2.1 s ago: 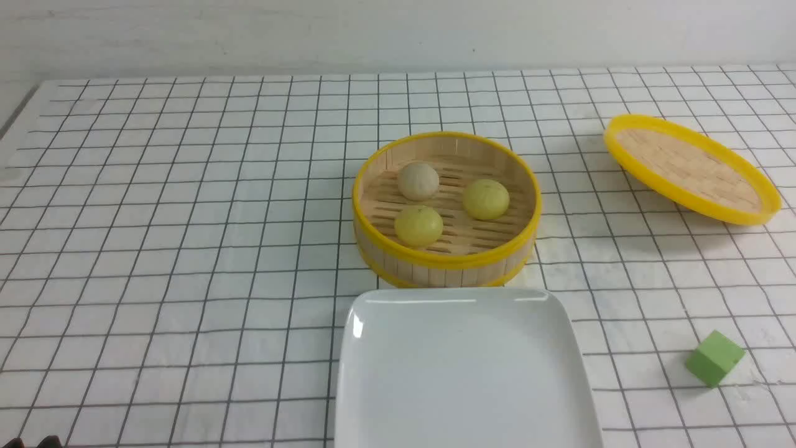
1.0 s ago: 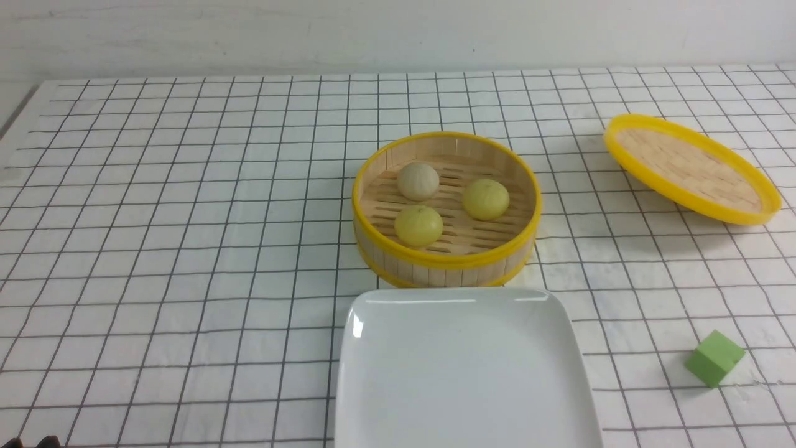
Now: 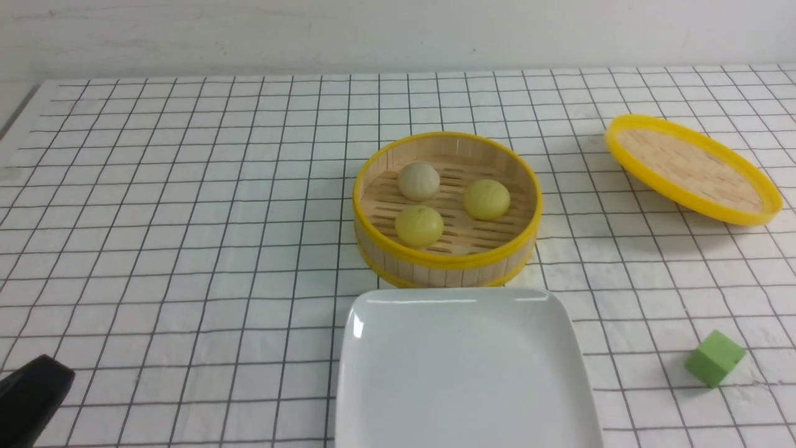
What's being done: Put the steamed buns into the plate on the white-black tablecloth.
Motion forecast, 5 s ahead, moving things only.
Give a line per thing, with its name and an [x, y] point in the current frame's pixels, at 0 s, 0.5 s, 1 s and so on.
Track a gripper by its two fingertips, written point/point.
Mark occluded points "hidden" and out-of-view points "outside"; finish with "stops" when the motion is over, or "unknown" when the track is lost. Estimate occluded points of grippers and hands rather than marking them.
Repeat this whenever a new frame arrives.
yellow steamed bun: [486, 199] [486, 199] [486, 199] [491, 202] [534, 319] [524, 363] stops
yellow steamed bun: [419, 225] [419, 225] [419, 225] [419, 225] [419, 225] [419, 225] [419, 224] [420, 244] [423, 296] [424, 347] [417, 388]
robot's left gripper: [57, 382]/[59, 375] [82, 442]/[83, 442] outside outside outside [121, 379]/[151, 366] [361, 260]/[368, 260] [406, 206]/[441, 209] [422, 166]/[424, 166] [434, 350]/[441, 352] [401, 257]/[446, 263]
robot's right gripper: outside [742, 279]/[743, 280] [492, 194]/[520, 187] [496, 195]/[498, 194] [534, 302]/[539, 301] [553, 310]/[570, 303] [790, 397]/[791, 397] outside stops

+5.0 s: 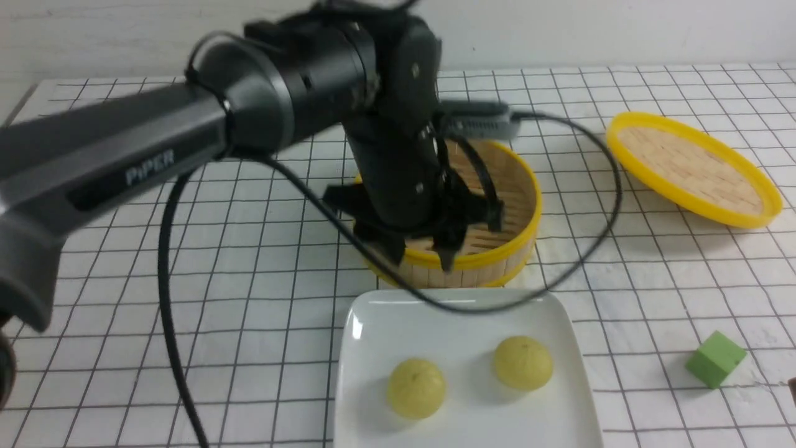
white steamed bun: hidden [418, 180] [416, 136] [414, 92] [454, 330] [446, 341] stops
robot's left gripper: [401, 257]/[446, 263] [405, 160]/[416, 159] [419, 183]/[422, 183] [411, 86]/[414, 86] [452, 324]/[458, 326] [432, 296]/[474, 309] [440, 266]/[440, 266] [439, 270]/[439, 270] [439, 249]/[440, 250] [233, 204]/[235, 205] [182, 339]/[185, 339]
robot's right gripper: outside [794, 395]/outside [793, 395]/outside [792, 395]/outside [788, 397]/outside outside outside outside outside outside outside

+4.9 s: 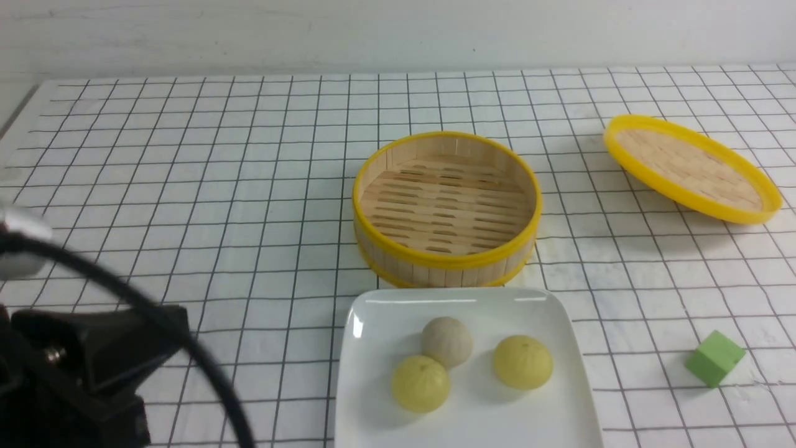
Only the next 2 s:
robot's left gripper: [174, 321]/[177, 322] [202, 413]/[206, 414] [63, 418]/[70, 418] outside outside

